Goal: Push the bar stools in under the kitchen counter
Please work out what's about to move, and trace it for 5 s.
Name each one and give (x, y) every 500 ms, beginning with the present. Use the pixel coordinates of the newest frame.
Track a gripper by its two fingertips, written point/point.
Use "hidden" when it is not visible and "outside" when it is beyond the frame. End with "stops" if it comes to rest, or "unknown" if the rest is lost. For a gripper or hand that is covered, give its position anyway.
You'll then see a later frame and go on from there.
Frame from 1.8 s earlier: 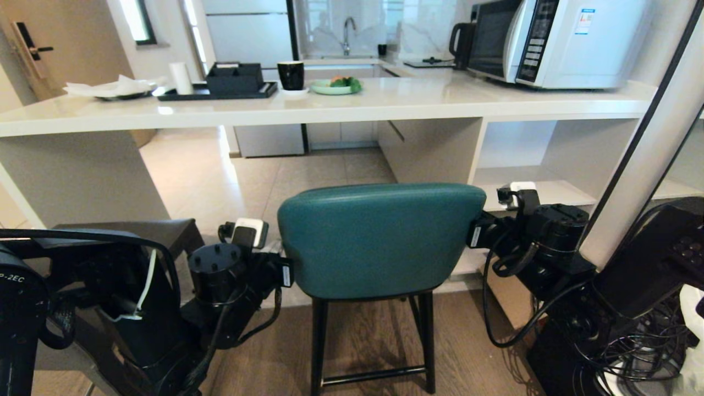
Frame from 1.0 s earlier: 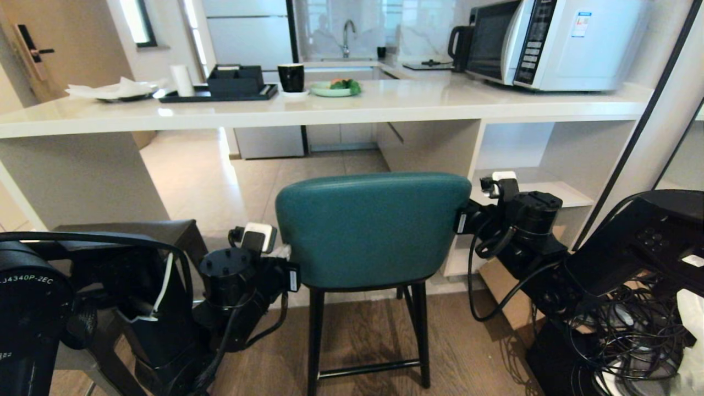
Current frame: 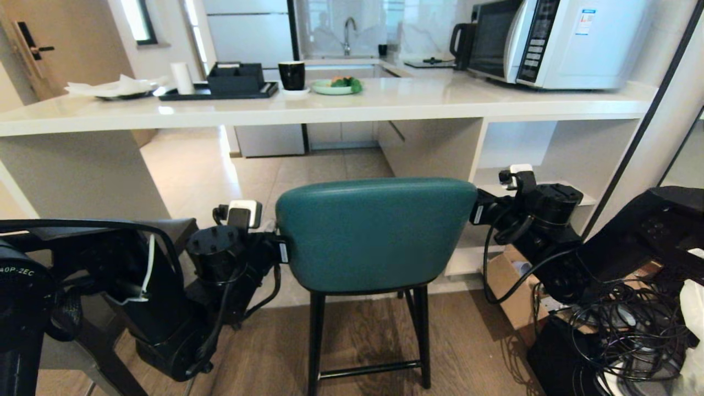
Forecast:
teal bar stool: (372, 273) (356, 274) (355, 274) (360, 269) stops
grey leather bar stool: (84, 306) (84, 306) (84, 306) (84, 306) (84, 306) (84, 306) (84, 306) (78, 316) (72, 326) (65, 337) (55, 354)
robot's left gripper: (286, 216)/(287, 216) (273, 210)/(274, 210) (281, 216)/(283, 217) (290, 224)/(291, 224) (291, 204)/(293, 204) (279, 205)/(281, 205) (269, 211)/(271, 211) stops
robot's right gripper: (474, 176)/(475, 176) (444, 184)/(445, 184) (439, 185)/(440, 184) (439, 176)/(440, 176) (441, 185)/(442, 185) (443, 185)/(443, 185) stops

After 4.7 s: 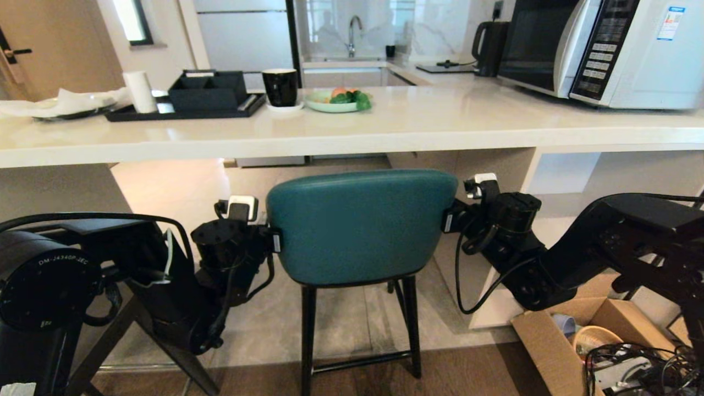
teal bar stool: (361, 267) (362, 267) (362, 267) (362, 267) (362, 267) (362, 267) (362, 267) (362, 267) (362, 265) (359, 243) (357, 222)
grey leather bar stool: (60, 343) (53, 359) (53, 359) (53, 359) (53, 359) (53, 359) (53, 359) (53, 359) (55, 357) (66, 340) (78, 324)
robot's left gripper: (273, 209)/(274, 209) (274, 210)/(275, 210) (266, 214)/(268, 214) (220, 228)/(222, 227) (105, 235)/(108, 234) outside outside outside stops
robot's right gripper: (447, 184)/(448, 184) (448, 188)/(449, 188) (458, 193)/(458, 193) (507, 184)/(509, 184) (660, 153)/(662, 154) outside outside outside outside stops

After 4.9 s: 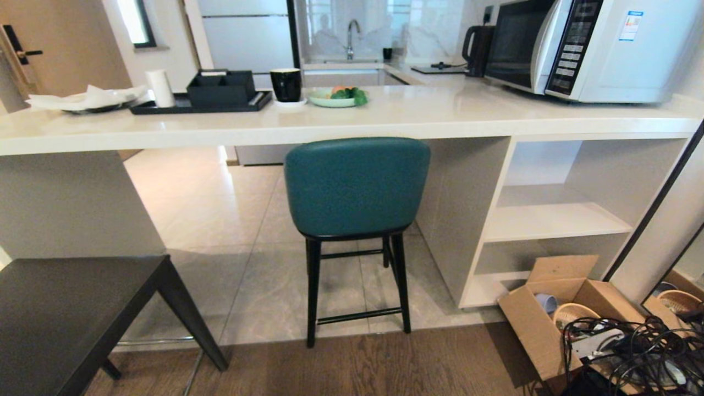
teal bar stool: (357, 227) (355, 209) (352, 203) (358, 200) (383, 200) (411, 199) (437, 198) (463, 198) (490, 196) (513, 195) (524, 195)
grey leather bar stool: (75, 328) (85, 314) (90, 310) (98, 308) (117, 309) (137, 311) (160, 312) (190, 314) (243, 314) (310, 315) (337, 314)

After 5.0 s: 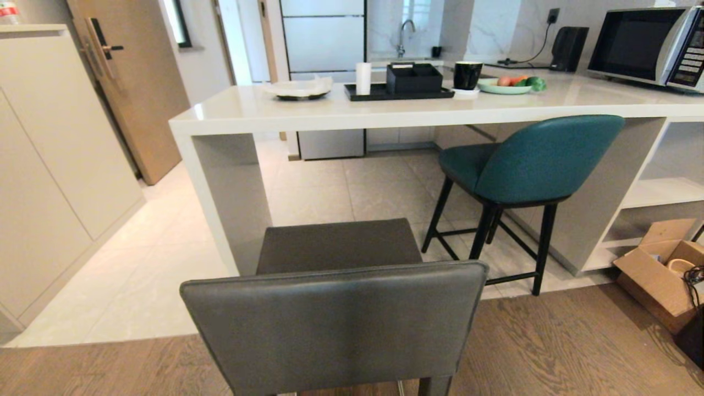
teal bar stool: (524, 195) (524, 195) (524, 195) (524, 195) (524, 195) (524, 195) (524, 195) (524, 195) (543, 210) (550, 213) (541, 204)
grey leather bar stool: (337, 314) (337, 314) (337, 314) (339, 314) (340, 314) (338, 306) stops
robot's left gripper: outside (45, 347)/(48, 347) (152, 263)/(154, 263) (211, 275)/(213, 275) (224, 280)/(226, 280) (240, 274)/(241, 274) (241, 261)/(243, 261) (243, 263)/(245, 263) (243, 262)/(245, 262) (237, 269)/(239, 269) (237, 262)/(239, 262)
robot's right gripper: outside outside (613, 241)/(614, 241) (507, 245)/(508, 245) (469, 257)/(470, 257) (442, 247)/(442, 247) (444, 248)/(445, 248) (452, 237)/(453, 237) (451, 238)/(452, 238) (456, 243)/(457, 243) (458, 245)/(459, 245)

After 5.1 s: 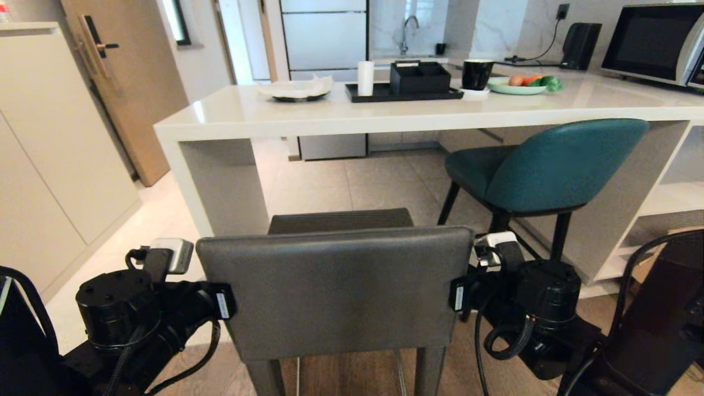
teal bar stool: (539, 202) (531, 198) stops
grey leather bar stool: (338, 301) (342, 301) (338, 297) (343, 293) (345, 292) (347, 291) (351, 289) (353, 288) (352, 286) (344, 285) (339, 285)
robot's left gripper: (237, 261)/(239, 261) (238, 261)/(239, 261) (239, 264)/(240, 264) (262, 274)/(264, 275) (236, 270)/(238, 270) (251, 256)/(253, 256) (252, 255)/(254, 255) (244, 264)/(246, 264) (251, 251)/(253, 251) (255, 247)/(257, 247) (260, 250)/(261, 250)
robot's right gripper: (457, 245)/(458, 245) (459, 243)/(460, 243) (453, 240)/(454, 240) (440, 238)/(441, 238) (456, 242)/(457, 242) (457, 238)/(458, 238) (459, 235)/(460, 235) (476, 223)/(476, 223) (444, 218)/(445, 218) (427, 232)/(427, 232) (427, 232)/(427, 231)

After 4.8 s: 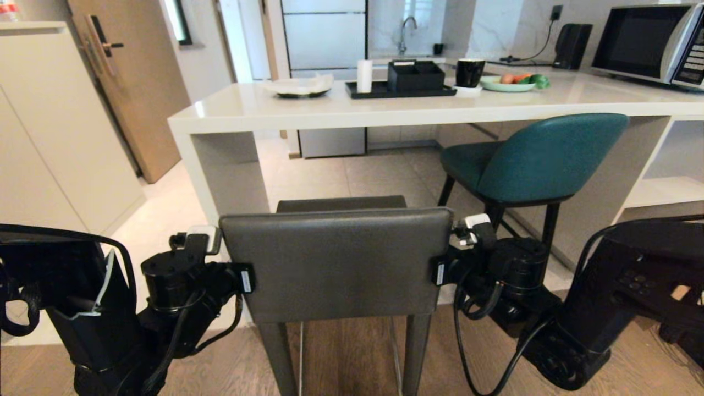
teal bar stool: (527, 195) (527, 195) (527, 195) (535, 200) (554, 215) (576, 236) (586, 249) stops
robot's left gripper: (260, 250)/(261, 250) (257, 254)/(259, 254) (257, 253)/(258, 253) (258, 252)/(259, 252) (259, 252)/(260, 252) (258, 251)/(260, 251) (258, 252)/(259, 252) (237, 254)/(239, 254) (188, 249)/(190, 249) (80, 236)/(82, 236) outside
robot's right gripper: (424, 233)/(425, 233) (432, 227)/(433, 227) (437, 220)/(437, 220) (436, 217)/(437, 216) (436, 216)/(437, 216) (436, 218)/(437, 218) (436, 221)/(437, 221) (446, 216)/(447, 216) (511, 209)/(512, 209) outside outside

